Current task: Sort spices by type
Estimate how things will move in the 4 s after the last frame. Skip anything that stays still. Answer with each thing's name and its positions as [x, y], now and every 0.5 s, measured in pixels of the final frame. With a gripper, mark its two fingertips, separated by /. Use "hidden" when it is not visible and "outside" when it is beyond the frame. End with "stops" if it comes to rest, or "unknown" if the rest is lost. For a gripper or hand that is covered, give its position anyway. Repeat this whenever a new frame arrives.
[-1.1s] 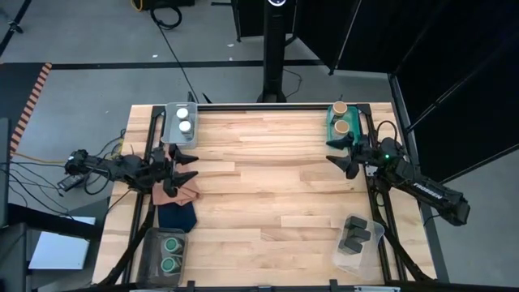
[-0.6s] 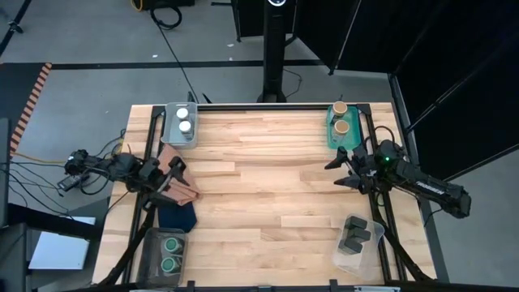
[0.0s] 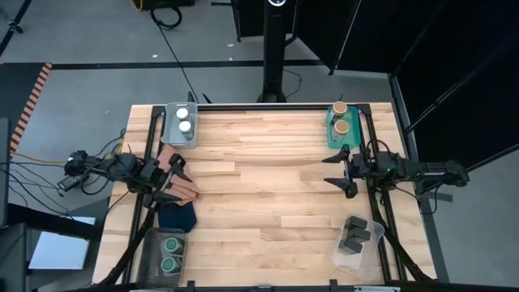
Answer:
robot's left gripper: [191, 183]/[181, 200] [196, 185]/[186, 201] [201, 182]/[193, 198] [203, 179]/[197, 195] stops

